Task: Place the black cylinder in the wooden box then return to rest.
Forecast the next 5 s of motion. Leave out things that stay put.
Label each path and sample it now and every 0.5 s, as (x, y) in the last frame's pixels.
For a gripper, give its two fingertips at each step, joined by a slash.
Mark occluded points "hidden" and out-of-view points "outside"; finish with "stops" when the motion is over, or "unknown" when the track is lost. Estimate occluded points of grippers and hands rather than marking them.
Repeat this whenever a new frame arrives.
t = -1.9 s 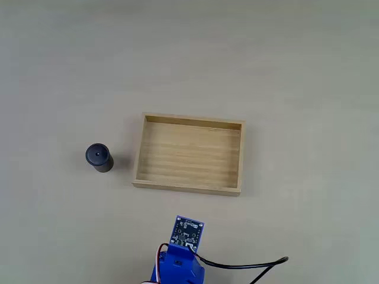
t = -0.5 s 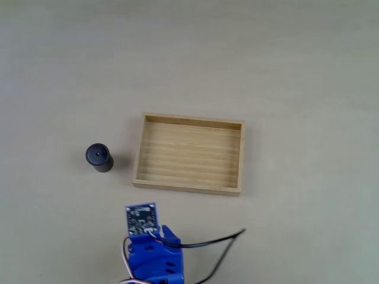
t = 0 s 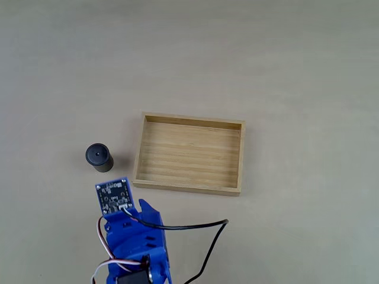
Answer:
blue robot gripper: (115, 205)/(140, 199) (104, 188)/(131, 180) (97, 178)/(125, 170) (92, 170)/(120, 161) (92, 166)/(120, 158) (92, 163)/(119, 155) (89, 159)/(115, 150) (89, 157)/(113, 148) stops

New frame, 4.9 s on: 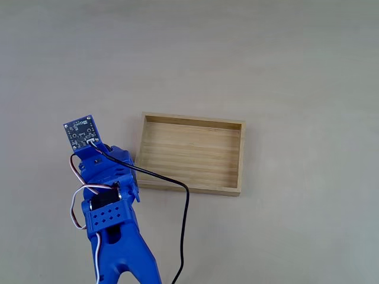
black cylinder: (102, 156) (104, 153) (137, 150) hidden hidden hidden hidden hidden hidden (192, 148) (192, 148)
blue robot gripper: (91, 156)/(113, 149) (93, 151)/(115, 144) (126, 144)/(150, 141) (145, 144)/(168, 142) (163, 144)/(187, 144) (179, 144)/(202, 146) (180, 146)/(203, 148) (180, 139)/(207, 140) (183, 140)/(211, 141) (170, 142)/(198, 143) (177, 179)/(195, 180)

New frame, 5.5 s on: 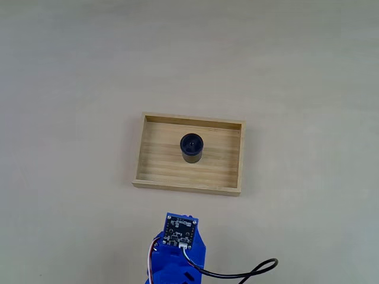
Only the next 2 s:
blue robot gripper: (184, 215)/(191, 216) (180, 227)/(186, 227) (178, 234)/(183, 235) stops

